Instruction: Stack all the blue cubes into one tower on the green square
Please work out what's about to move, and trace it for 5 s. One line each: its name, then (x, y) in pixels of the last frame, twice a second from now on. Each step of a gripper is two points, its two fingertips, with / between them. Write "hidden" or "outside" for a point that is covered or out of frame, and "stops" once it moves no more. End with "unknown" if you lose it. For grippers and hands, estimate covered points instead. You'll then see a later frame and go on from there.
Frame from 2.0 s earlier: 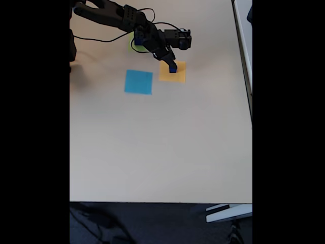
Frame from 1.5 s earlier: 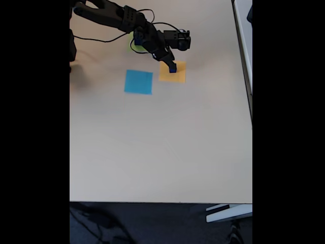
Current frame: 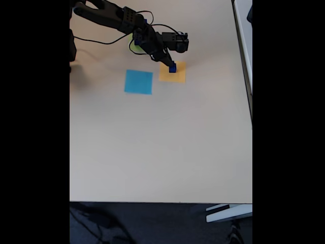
tiny blue cube: (173, 63) (172, 63) (172, 63) (168, 61) (164, 60) (150, 66) (141, 74) (139, 78) (139, 80) stops
gripper: (173, 62)/(173, 64) (173, 62)/(173, 64) (172, 63)/(172, 64) (171, 61)/(171, 62) (168, 57)/(168, 59) (151, 66)/(151, 67) (142, 74)/(142, 75) (139, 78)/(139, 79) (139, 81)/(139, 84) (142, 76)/(142, 82) (151, 69)/(151, 78)

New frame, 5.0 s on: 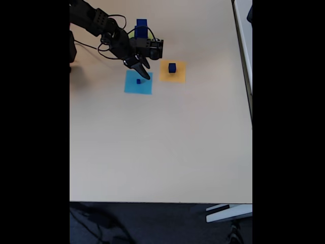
small blue cube: (172, 68) (172, 68) (172, 68) (172, 68) (172, 68) (172, 68) (172, 65) (173, 61) (169, 46) (162, 27) (152, 17)
gripper: (151, 69)/(151, 78) (163, 64)/(164, 75) (167, 62)/(168, 73) (171, 61)/(173, 72) (172, 59)/(174, 69) (173, 60)/(175, 70) (172, 62)/(173, 67) (172, 62)/(173, 66) (172, 43)/(174, 47) (166, 24)/(167, 28) (150, 18)/(152, 22)

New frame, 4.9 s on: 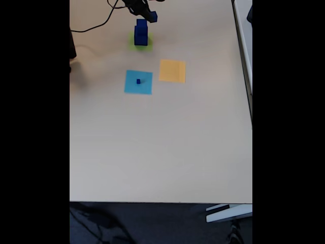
small blue cube: (153, 17) (149, 18) (145, 19) (143, 20) stops
gripper: (153, 17)/(154, 21) (147, 18)/(149, 22) (146, 17)/(146, 22) (144, 19)/(145, 24) (141, 21)/(142, 25) (145, 18)/(146, 23) (142, 20)/(143, 24) stops

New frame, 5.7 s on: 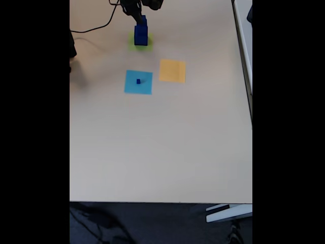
gripper: (143, 19)/(143, 24) (144, 18)/(145, 24) (154, 3)/(155, 9) (164, 7)/(166, 13) outside outside (163, 8)/(163, 9) (158, 12)/(158, 12) (156, 15)/(156, 15) (155, 15)/(155, 15) (154, 6)/(156, 11)

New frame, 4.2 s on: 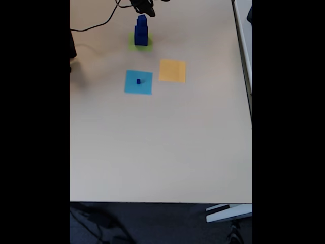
gripper: (156, 15)/(156, 16) (156, 9)/(157, 10) (154, 5)/(155, 11) (150, 4)/(152, 13) (146, 9)/(148, 20) (143, 11)/(146, 21) (142, 14)/(145, 23) (142, 18)/(144, 26) stops

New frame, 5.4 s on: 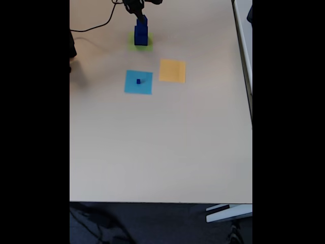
gripper: (143, 18)/(144, 23) (143, 18)/(144, 23) (144, 17)/(145, 22) (143, 17)/(145, 21) (144, 14)/(145, 19) (142, 15)/(143, 19) (142, 15)/(143, 19) (142, 15)/(143, 20) (142, 15)/(143, 20) (142, 15)/(143, 20) (146, 14)/(146, 14)

